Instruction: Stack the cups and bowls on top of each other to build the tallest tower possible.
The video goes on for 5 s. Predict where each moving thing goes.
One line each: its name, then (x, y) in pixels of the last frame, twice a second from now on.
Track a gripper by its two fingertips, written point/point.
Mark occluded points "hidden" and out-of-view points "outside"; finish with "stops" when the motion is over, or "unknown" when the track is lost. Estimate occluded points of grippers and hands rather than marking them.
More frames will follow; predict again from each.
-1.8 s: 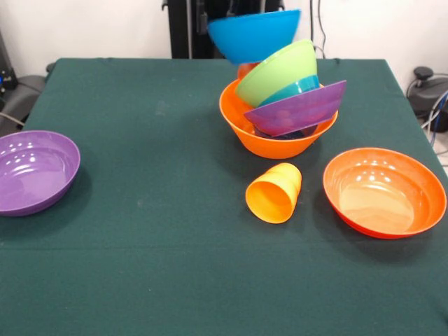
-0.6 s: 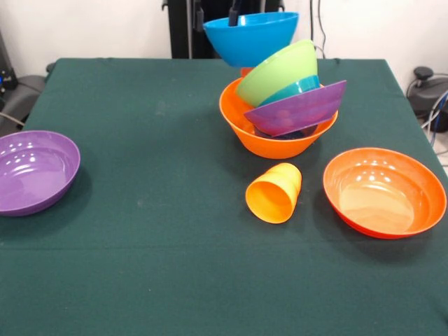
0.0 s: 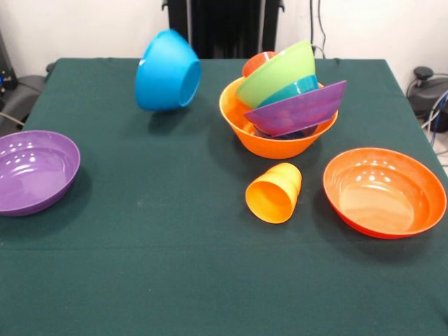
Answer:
blue bowl: (167, 71) (182, 92) (186, 97) stops
gripper: outside outside outside outside outside (157, 10)/(129, 7) (156, 26)/(128, 25) (155, 31)/(127, 31) (154, 36)/(127, 36) (152, 50)/(126, 50) (149, 69)/(124, 71)

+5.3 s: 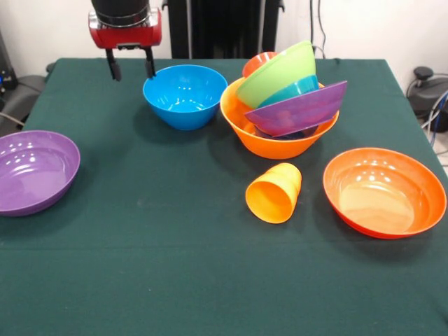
shallow purple bowl: (24, 173) (24, 173) (24, 173) (24, 173) (24, 173) (24, 173) (24, 173) (24, 173) (24, 173) (25, 172) (29, 166)
gripper: (150, 78)/(126, 80) (150, 88)/(126, 90) (135, 96)/(110, 97) (110, 105)/(84, 106) (101, 120)/(75, 123) (99, 136)/(73, 140) (103, 141)/(79, 145) (99, 145)/(74, 150) (89, 152)/(64, 156) (93, 159)/(68, 163) (99, 165)/(75, 170)

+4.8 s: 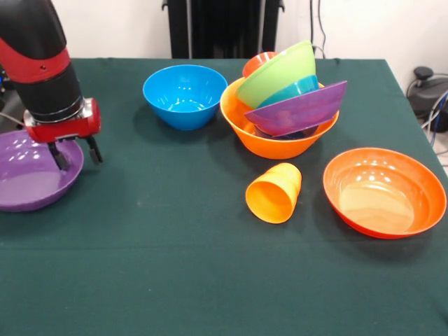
shallow purple bowl: (27, 170) (32, 159) (31, 160) (26, 163) (12, 170) (11, 151) (16, 104) (16, 56) (48, 29) (94, 26) (139, 23)
gripper: (97, 164)/(73, 168) (98, 167)/(77, 171) (96, 168)/(78, 172) (94, 168)/(78, 171) (68, 163)/(67, 163) (67, 134)/(67, 134) (73, 77)/(73, 77) (76, 28)/(76, 28) outside outside outside

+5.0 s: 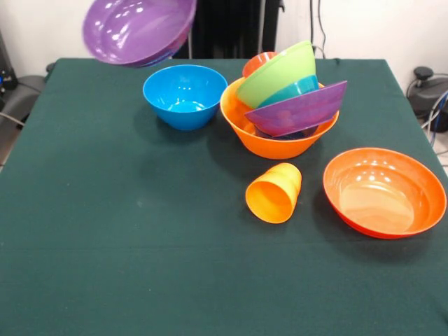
shallow purple bowl: (139, 23) (198, 12) (241, 9) (261, 16) (253, 29) (225, 51) (220, 63) (212, 65) (206, 52) (210, 25) (241, 18)
gripper: outside outside outside outside (307, 1)/(307, 1) (278, 29)/(278, 29) (267, 56)/(267, 56) (261, 50)/(261, 50) (252, 37)/(252, 37) outside outside

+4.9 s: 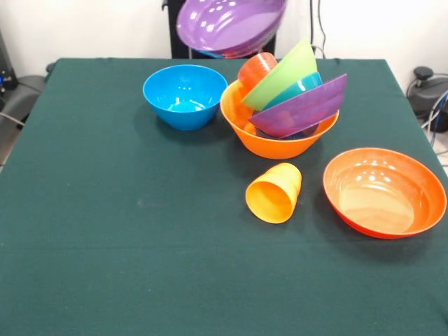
shallow purple bowl: (232, 16) (274, 24) (273, 39) (271, 45) (267, 49) (262, 52) (258, 51) (262, 48) (262, 48) (253, 50) (248, 51)
red-orange cup: (262, 74) (262, 74) (262, 77) hidden hidden hidden hidden hidden hidden (283, 69) (283, 69)
gripper: outside (328, 2)/(328, 2) (324, 18)/(324, 18) (321, 30)/(321, 30) (317, 32)/(317, 32) (311, 37)/(310, 37) (317, 47)/(294, 47) stops

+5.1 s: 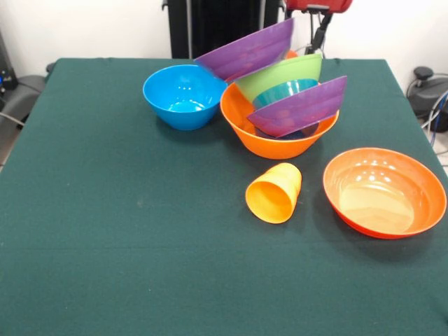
shallow purple bowl: (248, 51) (247, 50) (247, 50) (255, 49) (254, 50) (254, 50) (255, 52) (256, 52) (260, 57) (259, 71) (258, 72)
shallow purple bowl: (299, 108) (299, 108) (299, 108) (298, 104) (297, 106) (297, 106) (297, 106) (299, 107) (307, 113) (317, 118) (318, 119)
green bowl: (281, 81) (281, 81) (281, 81) (293, 81) (291, 81) (291, 81) (293, 82) (298, 83) (307, 88) (318, 90) (318, 90)
deep orange bowl: (279, 116) (279, 116) (279, 116) (282, 116) (282, 116) (282, 116) (282, 116) (284, 117) (293, 119) (301, 123) (301, 124)
red-orange cup: (283, 69) (284, 69) (285, 69) (296, 69) (295, 69) (295, 69) (300, 70) (306, 71) (318, 73) (327, 72) (327, 73)
dark blue bowl: (286, 129) (286, 129) (286, 129) (289, 130) (289, 130) (289, 130) (289, 130) (292, 131) (300, 134) (307, 138) (307, 138)
gripper: (314, 49)/(291, 47) (314, 52)/(290, 50) (313, 53)/(289, 51) (301, 50)/(301, 50) (299, 50)/(299, 50) (299, 50)/(299, 50) (301, 54)/(301, 54) (303, 59)/(303, 59) (307, 68)/(307, 68) (304, 81)/(304, 81) (302, 84)/(302, 84)

